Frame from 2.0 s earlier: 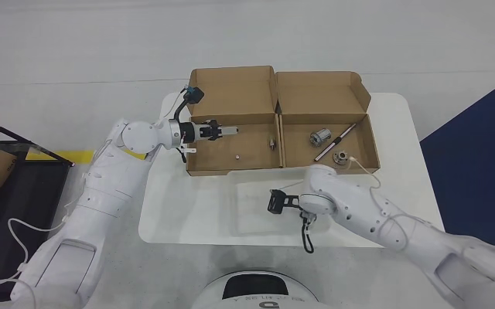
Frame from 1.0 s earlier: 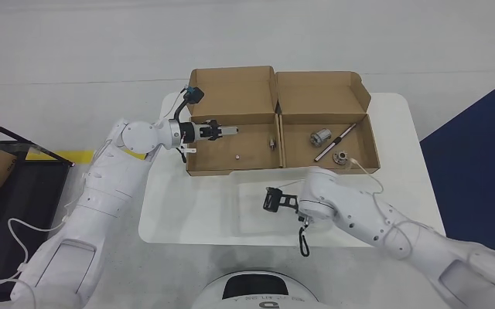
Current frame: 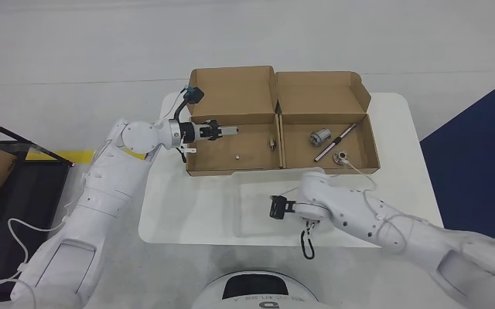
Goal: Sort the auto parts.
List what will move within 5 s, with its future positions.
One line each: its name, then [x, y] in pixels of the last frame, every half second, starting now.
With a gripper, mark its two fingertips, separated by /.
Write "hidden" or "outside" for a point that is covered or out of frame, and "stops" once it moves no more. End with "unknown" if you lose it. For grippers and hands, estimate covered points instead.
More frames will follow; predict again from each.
clear plastic tray: [280, 203] [280, 203] [283, 204] [285, 204] [285, 204] [289, 205] stops
right gripper: [312, 220]/[312, 202] [311, 219]/[312, 207] [315, 221]/[316, 210] [317, 222]/[318, 210] [316, 222]/[317, 211] [321, 223]/[321, 212] [298, 222]/[303, 199] [291, 218]/[301, 195] [294, 214]/[308, 193] [312, 217]/[329, 194] [330, 220]/[350, 194]

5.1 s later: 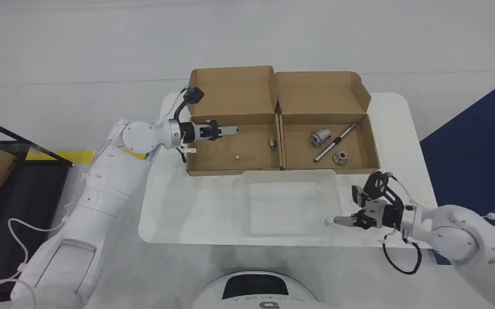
clear plastic tray: [291, 203] [291, 203] [291, 203] [284, 203] [279, 202] stops
small metal screw: [327, 222] [327, 222] [327, 222] [320, 220] [312, 206] [305, 203] [305, 209] hidden hidden hidden hidden
right gripper: [333, 220]/[354, 194] [316, 215]/[328, 193] [333, 213]/[347, 190] [319, 215]/[333, 193] [310, 203]/[324, 182] [303, 212]/[318, 190] [300, 219]/[312, 198] [295, 220]/[306, 200] [296, 219]/[306, 199] [299, 217]/[307, 197] [300, 216]/[308, 196]

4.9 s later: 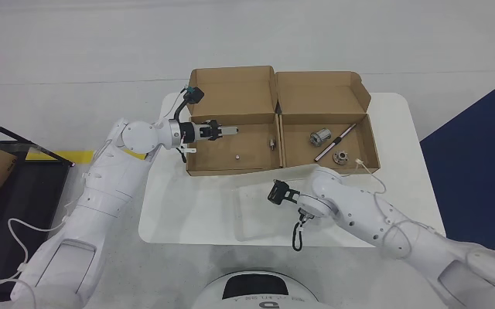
small metal screw: hidden hidden hidden hidden hidden hidden hidden [318, 174] [325, 161] [332, 135] [337, 96]
right gripper: [301, 216]/[309, 196] [301, 216]/[309, 198] [305, 212]/[307, 206] [304, 212]/[306, 207] [312, 214]/[314, 209] [309, 212]/[310, 209] [312, 196]/[314, 192] [316, 179]/[319, 176] [323, 165]/[326, 161] [331, 138]/[332, 136] [340, 97]/[336, 100]

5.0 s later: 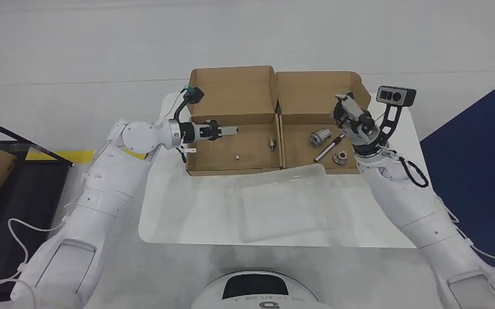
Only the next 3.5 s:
small metal screw: [337, 96] [336, 93] [309, 108] [286, 121] [264, 133] [245, 144] [239, 152] [232, 160]
left gripper: [238, 129]/[237, 132] [238, 129]/[237, 132] [238, 129]/[237, 132] [227, 118]/[226, 122] [215, 107]/[215, 111] [206, 99]/[206, 103] stops
right gripper: [340, 97]/[336, 100] [340, 95]/[336, 97] [308, 113]/[310, 110] [286, 124]/[288, 121] [265, 135]/[266, 132] [254, 143]/[256, 139] [287, 136]/[292, 128] [319, 129]/[328, 117]

